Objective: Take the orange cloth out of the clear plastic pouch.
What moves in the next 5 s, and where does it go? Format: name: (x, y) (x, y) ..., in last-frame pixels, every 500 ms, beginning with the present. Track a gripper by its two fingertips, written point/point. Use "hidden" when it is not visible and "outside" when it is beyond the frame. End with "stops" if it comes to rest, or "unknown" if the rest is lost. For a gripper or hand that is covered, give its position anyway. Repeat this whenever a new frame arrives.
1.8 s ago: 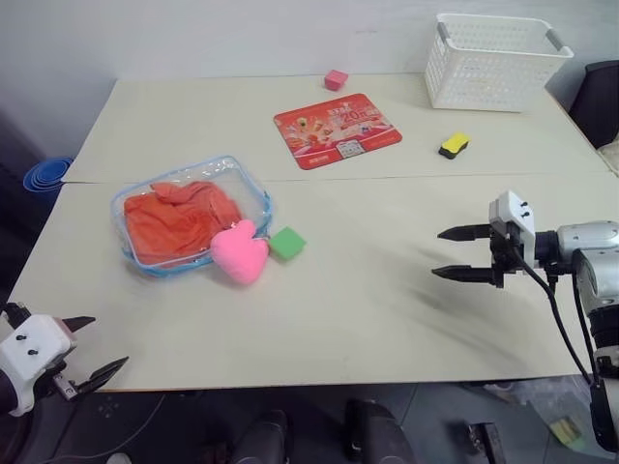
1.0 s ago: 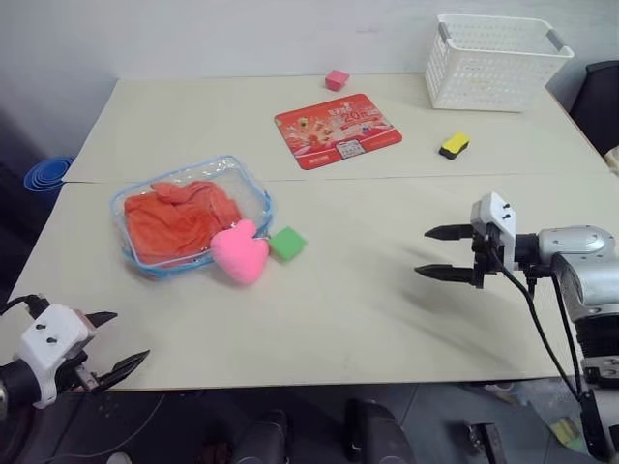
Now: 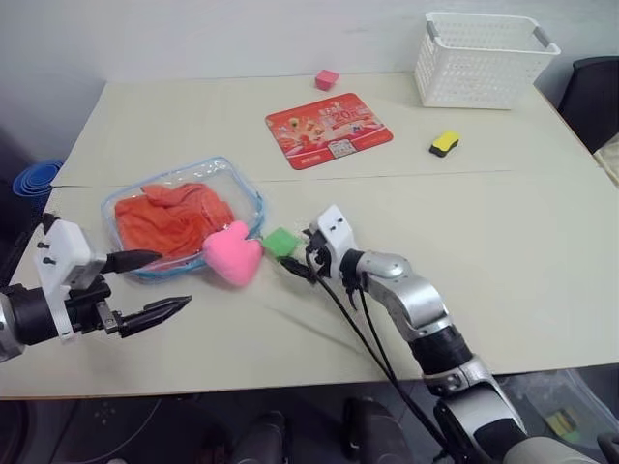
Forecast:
green foam cube: (280, 244) (280, 240) (280, 236) (424, 234) (527, 234) (525, 232) (551, 246) hidden hidden hidden hidden
clear plastic pouch with blue trim: (183, 218) (181, 219) (179, 220) (179, 221) (178, 221) (188, 217) (200, 212) (199, 209) (198, 206) (205, 204) (286, 217)
orange cloth: (171, 223) (169, 224) (167, 225) (167, 226) (166, 227) (176, 222) (188, 216) (187, 213) (186, 210) (193, 210) (269, 222)
pink plush keychain: (232, 254) (231, 255) (229, 255) (229, 255) (229, 255) (238, 253) (246, 250) (243, 250) (240, 249) (244, 250) (297, 283)
left gripper: (162, 255)/(192, 298) (168, 251)/(197, 293) (174, 247)/(203, 289) (247, 230)/(271, 277) (281, 216)/(304, 265) (216, 222)/(241, 261) (152, 242)/(173, 272) (162, 243)/(177, 264) (173, 244)/(181, 256) (185, 248)/(189, 254) (247, 263)/(250, 268)
right gripper: (299, 232)/(277, 258) (294, 230)/(273, 251) (288, 227)/(270, 244) (428, 225)/(409, 239) (532, 204)/(502, 220) (474, 190)/(448, 222) (382, 218)/(386, 269) (383, 220)/(387, 272) (384, 223)/(387, 274) (385, 218)/(387, 270) (419, 214)/(416, 263)

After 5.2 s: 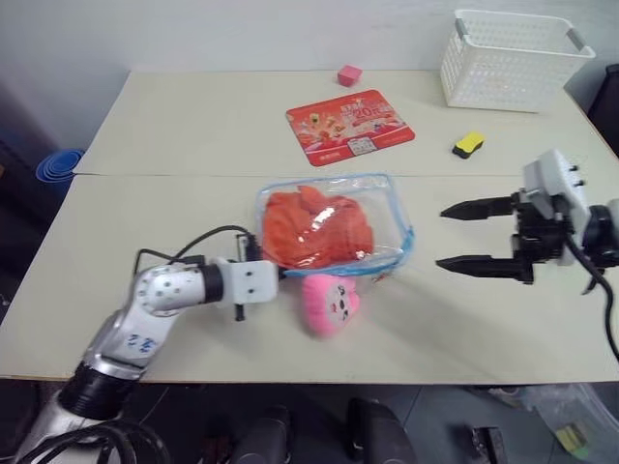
green foam cube: hidden hidden hidden hidden (551, 243) (550, 243) (548, 243) (545, 241) (541, 240) (537, 238) (551, 244)
clear plastic pouch with blue trim: (335, 226) (341, 231) (350, 245) (350, 247) (351, 247) (350, 246) (350, 245) (351, 244) (353, 243) (355, 242) (365, 243)
orange cloth: (315, 229) (323, 231) (330, 242) (331, 244) (333, 243) (333, 241) (333, 240) (334, 239) (336, 239) (338, 239) (346, 240)
pink plush keychain: (329, 304) (340, 310) (343, 326) (344, 330) (346, 329) (348, 327) (349, 325) (311, 315) (263, 302) (215, 289) (228, 293)
left gripper: (284, 270)/(287, 275) (291, 270)/(293, 275) (293, 278)/(295, 285) (278, 273)/(282, 312) (300, 285)/(299, 325) (320, 301)/(318, 326) (340, 316)/(337, 328) (300, 305)/(301, 321) (248, 292)/(256, 312) (197, 278)/(212, 304) (207, 216)/(222, 267)
right gripper: (440, 215)/(435, 262) (451, 218)/(444, 269) (447, 224)/(440, 274) (450, 242)/(443, 293) (440, 257)/(437, 298) (428, 267)/(428, 290) (415, 276)/(419, 282) (416, 272)/(421, 286) (418, 264)/(423, 289) (421, 255)/(426, 291) (450, 262)/(446, 310)

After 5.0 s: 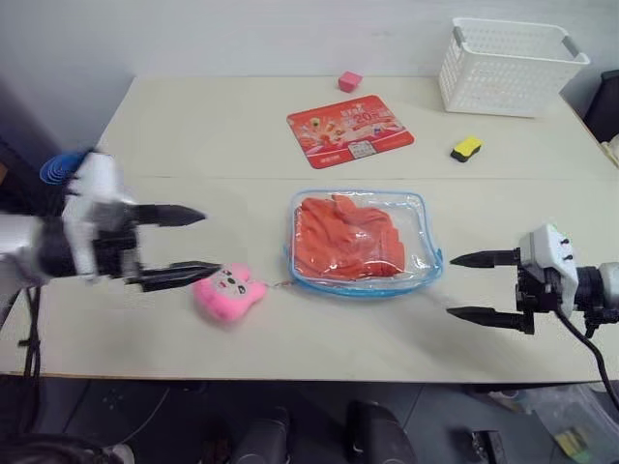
green foam cube: (551, 244) hidden hidden hidden (548, 242) (545, 240) stops
clear plastic pouch with blue trim: (365, 243) (363, 242) (363, 242) (368, 237) (369, 234) (371, 231) (371, 232) (374, 236) (376, 241) (377, 245) (380, 245)
orange cloth: (346, 240) (345, 240) (346, 238) (353, 233) (352, 233) (353, 231) (354, 229) (362, 240) (369, 250) (375, 257) (373, 251)
pink plush keychain: (228, 293) (228, 295) (230, 296) (235, 295) (241, 294) (248, 293) (258, 292) (270, 291) (282, 290) (293, 300) (306, 311)
left gripper: (207, 216)/(222, 267) (320, 249)/(313, 299) (330, 264)/(327, 282) (337, 256)/(337, 260) (342, 253)/(342, 257) (349, 248)/(349, 252) (355, 236)/(355, 241) (350, 227)/(350, 231) (344, 217)/(344, 222) (341, 226)/(342, 232) (356, 246)/(356, 250)
right gripper: (450, 262)/(446, 310) (430, 257)/(422, 304) (435, 260)/(426, 307) (416, 261)/(409, 293) (382, 256)/(374, 274) (371, 240)/(361, 272) (360, 244)/(361, 272) (365, 254)/(366, 272) (371, 265)/(371, 273) (376, 261)/(376, 265) (374, 246)/(374, 249)

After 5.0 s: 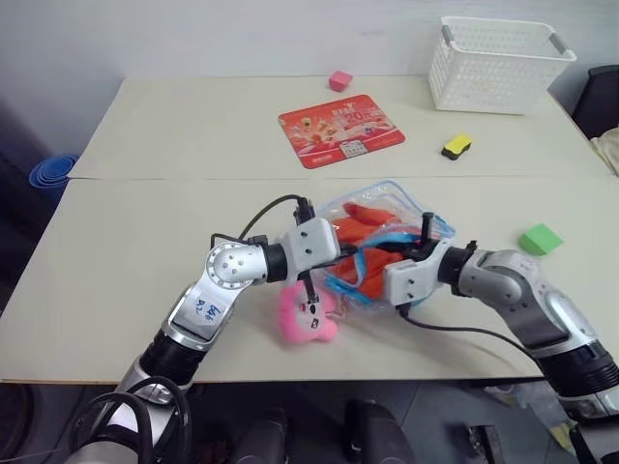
green foam cube: (541, 240) (549, 245) (546, 244) (545, 244) (544, 243) (546, 245) (545, 244) (546, 242) (548, 236) (558, 238) (556, 240)
clear plastic pouch with blue trim: (380, 245) (381, 252) (375, 247) (367, 242) (366, 240) (369, 228) (360, 211) (358, 203) (328, 229) (342, 234) (343, 234)
orange cloth: (372, 250) (383, 273) (376, 265) (378, 260) (381, 258) (385, 259) (417, 278) (524, 160) (545, 154) (481, 225) (485, 235)
pink plush keychain: (307, 312) (303, 307) (300, 314) (297, 318) (298, 318) (298, 315) (302, 296) (300, 307) (293, 318) (300, 323) (302, 323)
left gripper: (357, 247)/(357, 251) (340, 226)/(343, 238) (367, 209)/(378, 245) (359, 263)/(366, 303) (358, 268)/(361, 293) (344, 267)/(344, 270) (319, 236)/(319, 241) (315, 256)/(315, 260) (286, 275)/(286, 280) (299, 270)/(300, 279) (281, 264)/(276, 316)
right gripper: (374, 245)/(374, 248) (395, 272)/(395, 277) (380, 259)/(380, 263) (370, 257)/(370, 261) (379, 263)/(379, 267) (384, 263)/(384, 267) (416, 270)/(416, 274) (562, 130)/(562, 135) (560, 142)/(560, 147) (484, 227)/(483, 234) (509, 229)/(497, 281)

